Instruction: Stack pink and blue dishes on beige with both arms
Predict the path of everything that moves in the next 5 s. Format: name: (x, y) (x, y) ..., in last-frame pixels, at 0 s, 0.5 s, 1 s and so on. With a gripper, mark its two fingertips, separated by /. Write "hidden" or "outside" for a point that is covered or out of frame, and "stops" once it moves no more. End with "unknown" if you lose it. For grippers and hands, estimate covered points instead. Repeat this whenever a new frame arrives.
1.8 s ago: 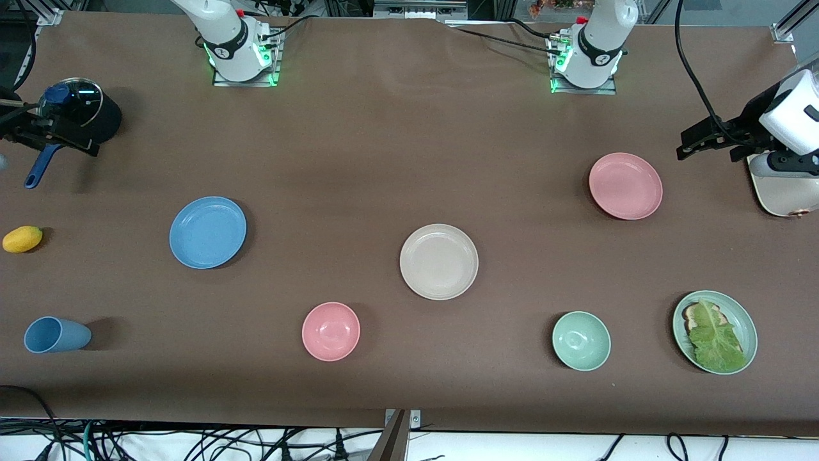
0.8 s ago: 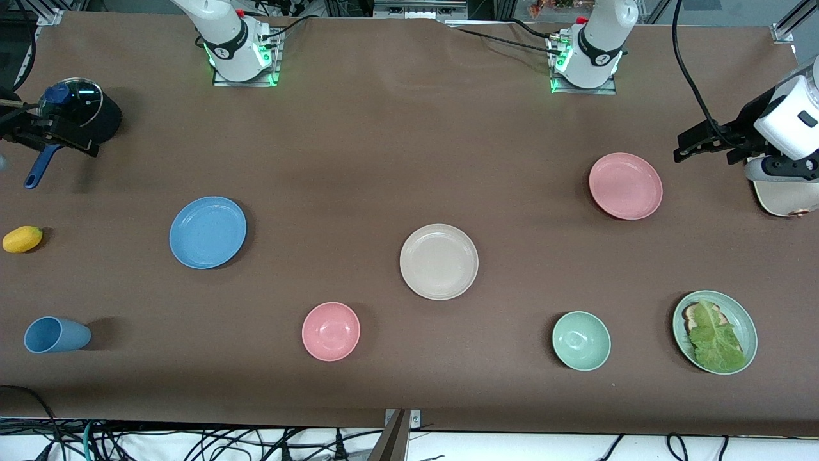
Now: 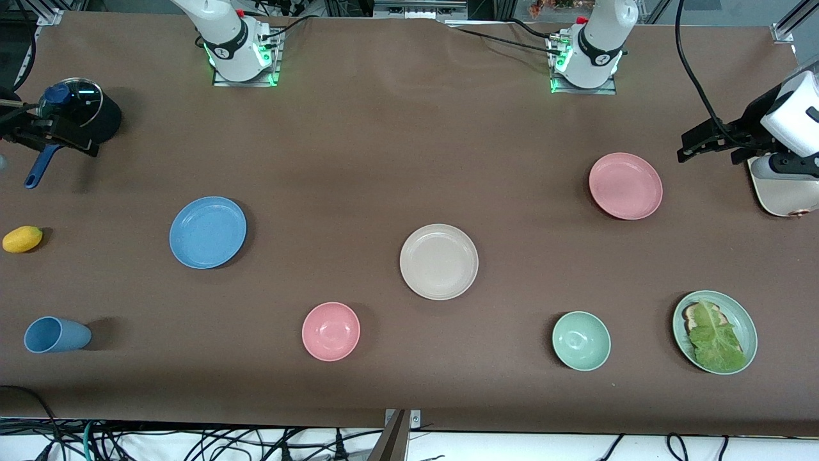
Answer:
robot's left gripper: (680, 157)/(730, 159) (657, 180)/(702, 182) (666, 194)/(706, 193) (677, 181)/(709, 182) (685, 166)/(709, 170) (665, 177)/(686, 182) (661, 181)/(682, 190) (660, 186)/(682, 196) (650, 187)/(671, 194) (642, 187)/(663, 195) (641, 186)/(658, 192)

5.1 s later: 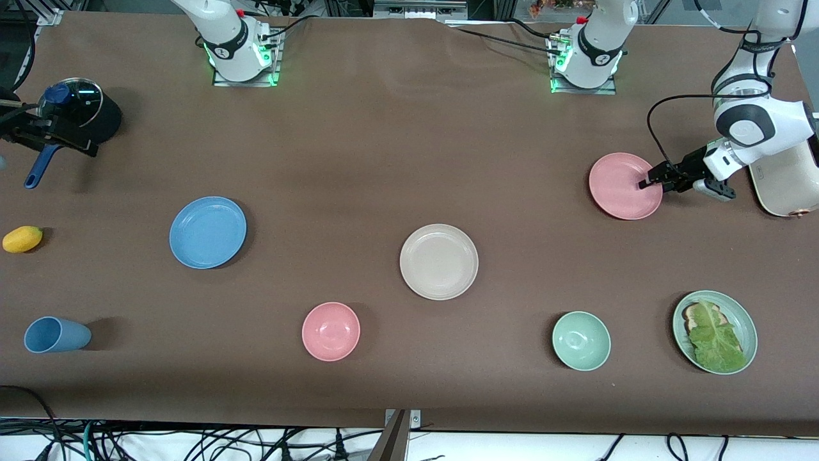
pink plate: (626, 186) (619, 185) (621, 187) (615, 194) (563, 207) (518, 221) (473, 241) (452, 251) (443, 255) (440, 259) (439, 261)
robot's left gripper: (641, 186)/(655, 192) (646, 189)/(648, 190) (649, 191)/(651, 192) (645, 200)/(647, 200) (599, 207)/(601, 207) (558, 215)/(561, 215) (505, 234)/(507, 234) (482, 242)/(484, 241) (474, 245)/(476, 245) (470, 250)/(474, 249) (467, 255)/(482, 251)

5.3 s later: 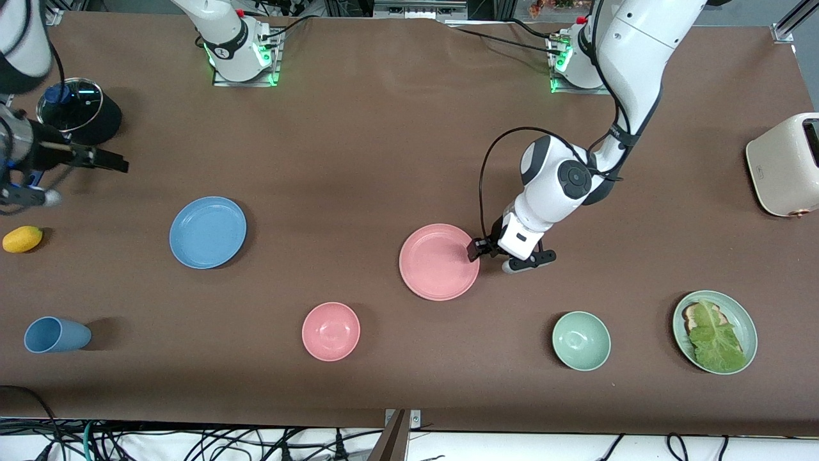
blue plate: (207, 232) (207, 232) (207, 232) (207, 232) (207, 235) (207, 239) (234, 239) (306, 248) (393, 261) (428, 264) (440, 258)
robot's left gripper: (471, 257)/(490, 253) (514, 249)/(548, 247) (598, 230)/(636, 234) (653, 190)/(696, 194) (697, 168)/(750, 169) (695, 148)/(748, 149) (701, 136)/(754, 132) (699, 137)/(751, 133) stops
robot's right gripper: (82, 164)/(126, 169) (129, 198)/(164, 204) (149, 217)/(175, 222) (166, 225)/(181, 229) (178, 228)/(179, 229) (176, 235)/(177, 235) (188, 235)/(189, 235) (268, 238)/(269, 238) (356, 246)/(358, 246) (396, 247)/(397, 247) (407, 240)/(409, 241)

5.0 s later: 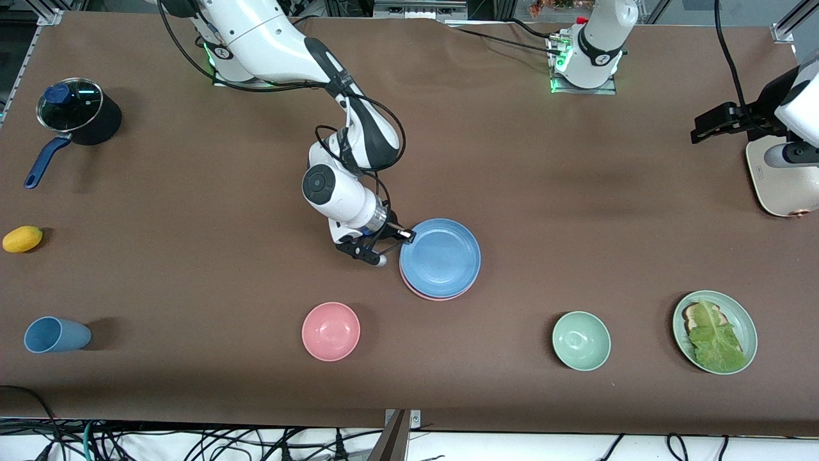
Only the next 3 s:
robot's right gripper: (407, 240)/(409, 241) (385, 242)/(406, 250) (303, 236)/(338, 248) (177, 226)/(219, 231) (94, 201)/(139, 206) (63, 164)/(110, 169) (74, 157)/(123, 160)

